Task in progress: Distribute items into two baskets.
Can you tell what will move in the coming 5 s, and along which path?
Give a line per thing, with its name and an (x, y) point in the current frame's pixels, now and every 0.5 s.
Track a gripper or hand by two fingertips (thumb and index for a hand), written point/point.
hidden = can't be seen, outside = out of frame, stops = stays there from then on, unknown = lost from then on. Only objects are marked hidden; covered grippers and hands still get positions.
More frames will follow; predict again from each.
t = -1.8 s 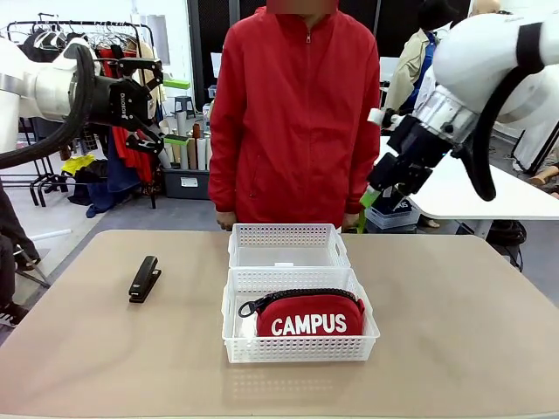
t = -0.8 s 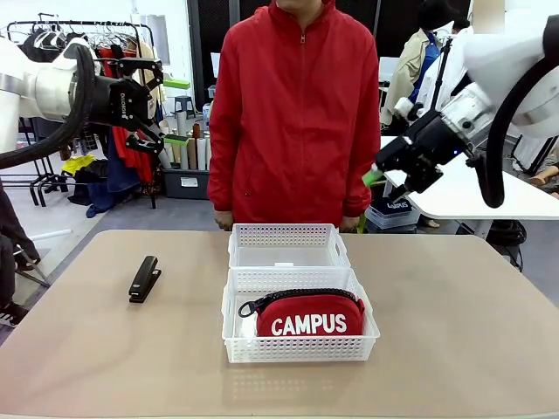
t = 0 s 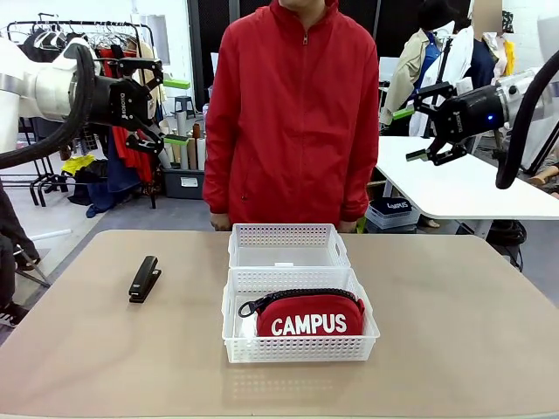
hand on the left: (225, 230)/(219, 234) (224, 230)/(218, 235) (224, 230)/(218, 235) (225, 230)/(219, 235) (224, 230)/(218, 234) (222, 230)/(216, 233) (223, 227)/(219, 231) (211, 186)/(202, 199) (183, 218)/(157, 246) stops
robot's left gripper: (189, 89)/(188, 139) (189, 89)/(188, 139) (189, 89)/(188, 139) (189, 89)/(188, 139) (189, 89)/(188, 139) (189, 89)/(188, 139) (189, 89)/(188, 139) (189, 89)/(188, 139) (189, 89)/(188, 139) (189, 89)/(188, 139) (187, 111)/(178, 158)
robot's right gripper: (405, 158)/(393, 119) (410, 140)/(407, 95) (405, 118)/(412, 69) (398, 123)/(407, 75) stops

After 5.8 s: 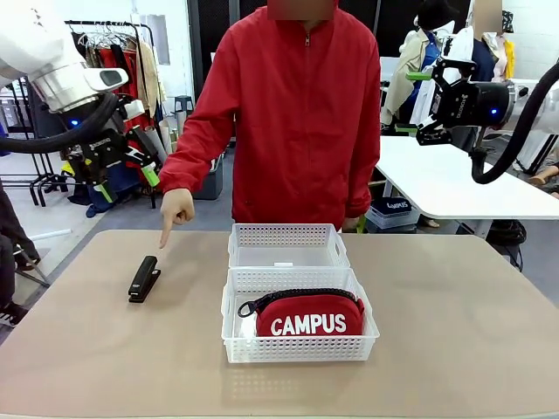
hand on the left: (188, 217)/(162, 247) (191, 216)/(164, 245) (193, 215)/(167, 244) (194, 213)/(170, 241) (197, 213)/(172, 241) (199, 213)/(175, 242) (201, 214)/(177, 243) (202, 214)/(177, 242) stops
robot's left gripper: (153, 185)/(115, 199) (154, 186)/(117, 199) (150, 199)/(110, 208) (136, 226)/(97, 228) (127, 249)/(90, 246) (148, 244)/(113, 241) (150, 244)/(114, 242) (155, 263)/(121, 259) (158, 272)/(127, 268) (151, 276)/(137, 274) (150, 275)/(139, 274)

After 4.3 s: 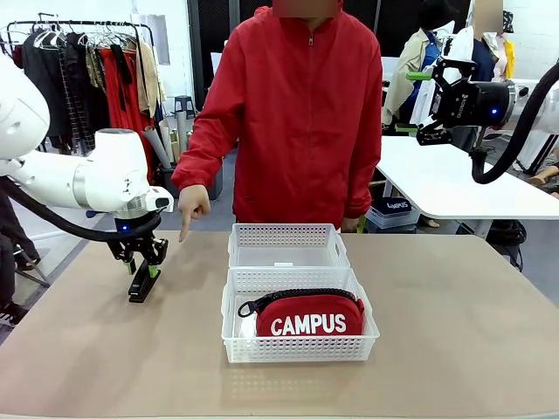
black stapler: (144, 278) (141, 277) (141, 267) (141, 239) (141, 194) (140, 163) (140, 157) stops
hand on the left: (204, 212)/(181, 241) (203, 210)/(179, 239) (202, 209)/(177, 237) (199, 207)/(174, 234) (195, 200)/(170, 223) (218, 212)/(217, 222) (230, 228)/(225, 232) (244, 210)/(240, 225) (259, 193)/(255, 218) stops
hand on the right: (342, 230)/(347, 234) (341, 230)/(346, 234) (341, 230)/(346, 234) (341, 230)/(346, 234) (341, 230)/(346, 234) (341, 230)/(346, 234) (341, 230)/(345, 234) (333, 228)/(337, 232) (326, 225)/(329, 230) stops
robot's left gripper: (154, 276)/(133, 273) (150, 276)/(139, 274) (151, 267)/(139, 265) (150, 237)/(137, 236) (153, 192)/(139, 191) (151, 161)/(136, 160) (151, 152)/(137, 151) stops

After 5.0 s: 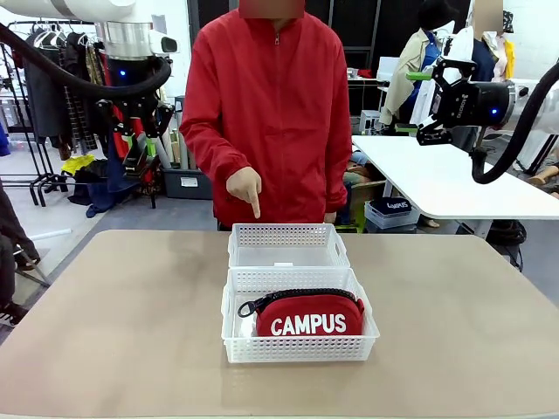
black stapler: (141, 158) (148, 161) (165, 158) (209, 161) (216, 161) (218, 164) (247, 180) (257, 203) (266, 218) (274, 233) (279, 245)
hand on the left: (259, 191)/(258, 217) (262, 191)/(259, 219) (266, 192)/(263, 219) (267, 191)/(265, 218) stops
hand on the right: (324, 224)/(328, 230) (327, 226)/(331, 231) (328, 227)/(333, 232) (330, 228)/(335, 232) stops
robot's left gripper: (151, 154)/(137, 153) (161, 158)/(149, 156) (179, 154)/(170, 150) (218, 158)/(213, 153) (228, 158)/(224, 153) (230, 163)/(226, 158) (255, 181)/(253, 175) (265, 206)/(265, 199) (277, 223)/(277, 216) (287, 246)/(287, 240) (287, 247)/(286, 241)

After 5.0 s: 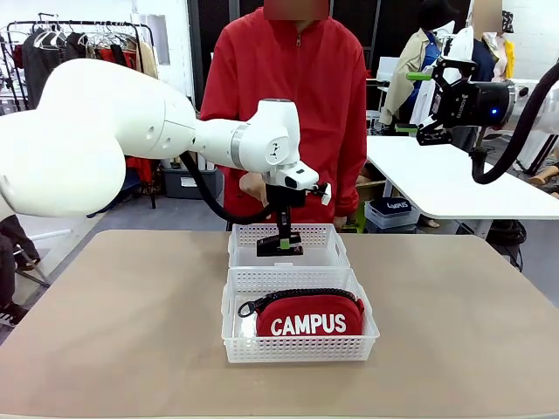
black stapler: (279, 245) (280, 257) stops
hand on the left: (271, 191)/(268, 218) (271, 191)/(267, 217) (271, 191)/(267, 216) (270, 190)/(266, 215) (269, 188)/(265, 214) (267, 186)/(263, 213) (267, 186)/(262, 213) (251, 197)/(248, 217) (227, 216)/(224, 226) (220, 227)/(215, 231) (223, 230)/(217, 234)
robot's left gripper: (287, 247)/(286, 241) (288, 258)/(288, 251) (289, 261)/(289, 254) (288, 263)/(288, 247) (290, 254)/(289, 235) (290, 246)/(289, 226) (290, 240)/(289, 220) (290, 242)/(289, 222) (291, 222)/(287, 202) (290, 195)/(277, 180) (271, 167)/(248, 159)

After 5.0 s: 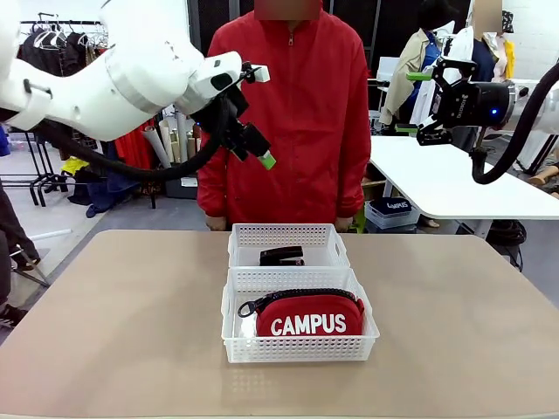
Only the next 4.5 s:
robot's left gripper: (271, 167)/(248, 159) (272, 167)/(249, 159) (253, 151)/(228, 152) (206, 102)/(181, 120) (191, 86)/(169, 113) (188, 86)/(167, 115) (169, 69)/(164, 116) (161, 68)/(164, 119) stops

